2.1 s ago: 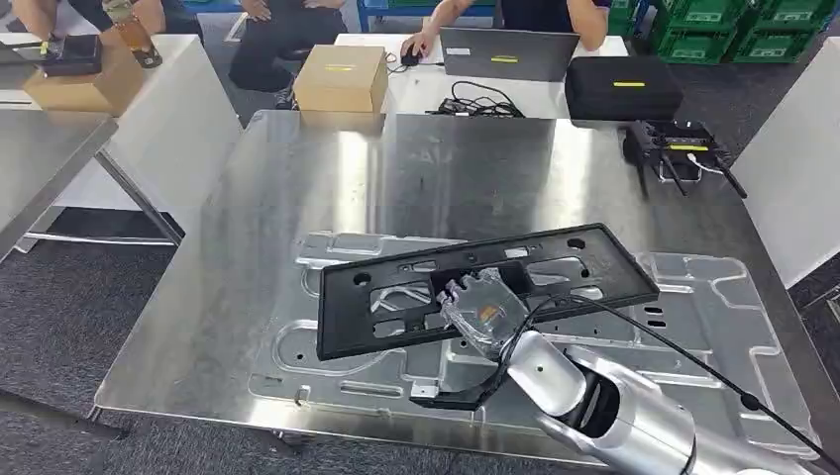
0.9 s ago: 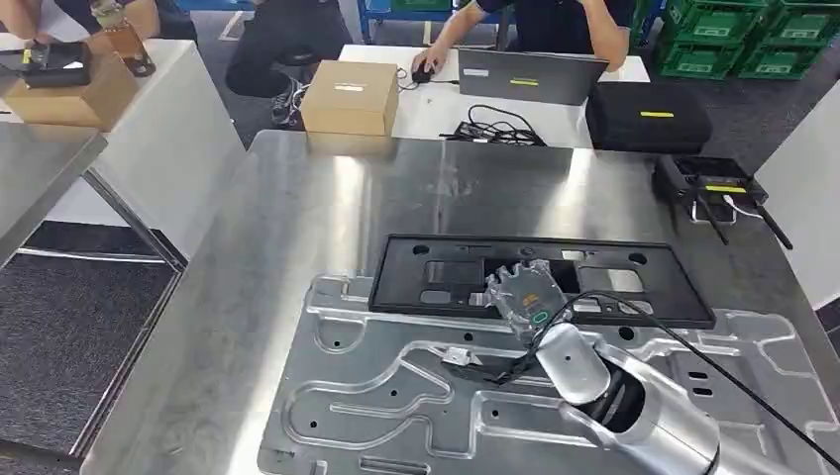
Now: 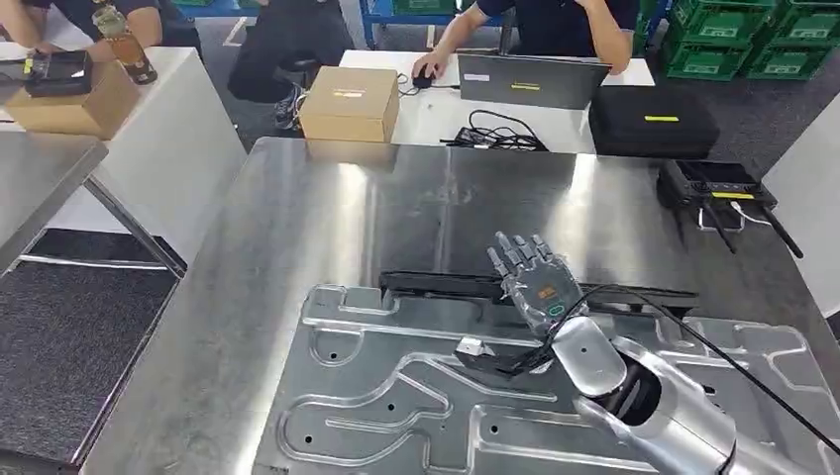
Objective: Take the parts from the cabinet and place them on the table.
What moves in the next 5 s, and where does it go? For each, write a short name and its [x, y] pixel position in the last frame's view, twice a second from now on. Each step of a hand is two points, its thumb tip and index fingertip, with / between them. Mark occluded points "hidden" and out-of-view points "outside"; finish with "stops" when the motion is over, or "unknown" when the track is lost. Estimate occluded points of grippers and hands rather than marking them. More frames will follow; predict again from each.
black plastic license plate holder: [538, 293] [589, 252] [585, 257] [591, 261] [583, 249] [584, 224] [571, 194] [564, 170] [564, 149] [557, 131] [550, 113]
right robot hand: [503, 295]/[491, 249] [584, 232]/[583, 178] [501, 310]/[486, 268] [483, 324]/[470, 285] [476, 304]/[458, 264] [470, 303]/[451, 265] [472, 312]/[455, 268] [471, 305]/[459, 266] [481, 310]/[471, 272] [504, 368]/[493, 339] outside

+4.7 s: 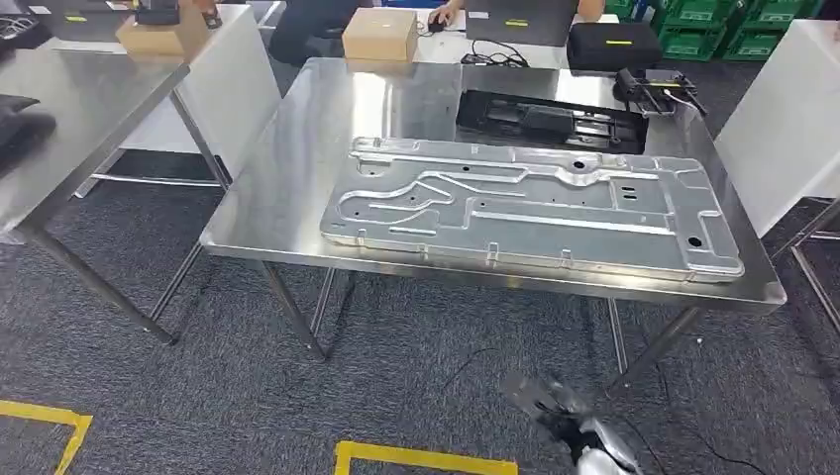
black plastic license plate holder: [551, 123] [549, 106] [534, 81] [541, 64] [533, 55] [480, 50] [427, 46] [354, 52] [276, 60] [196, 75] [111, 100]
human hand (person in white shirt) on the left: outside outside outside outside outside outside [819, 278]/[824, 269] [760, 244]/[762, 235] [686, 201]/[684, 193] [613, 169]/[609, 161] [541, 151]/[536, 143]

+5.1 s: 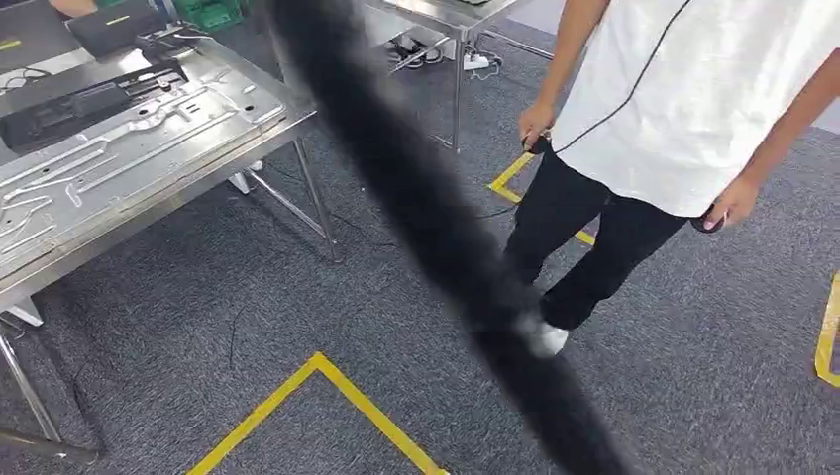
black plastic license plate holder: [94, 105] [34, 115] hidden hidden hidden hidden hidden hidden hidden hidden hidden
human hand (person in white shirt) on the left: [526, 147]/[521, 139] [434, 139]/[427, 134] [335, 149]/[325, 145] [255, 158]/[243, 154] [189, 187]/[176, 182] [111, 221]/[96, 217] [64, 241]/[49, 239] outside outside outside outside
human hand (person in white shirt) on the right: [707, 227]/[726, 227] [604, 188]/[618, 188] [505, 172]/[518, 169] [427, 161]/[438, 157] [371, 169]/[383, 163] [310, 177]/[320, 169] [237, 194]/[247, 185] [157, 224]/[168, 214] [80, 263]/[93, 251] [20, 297]/[34, 283] outside

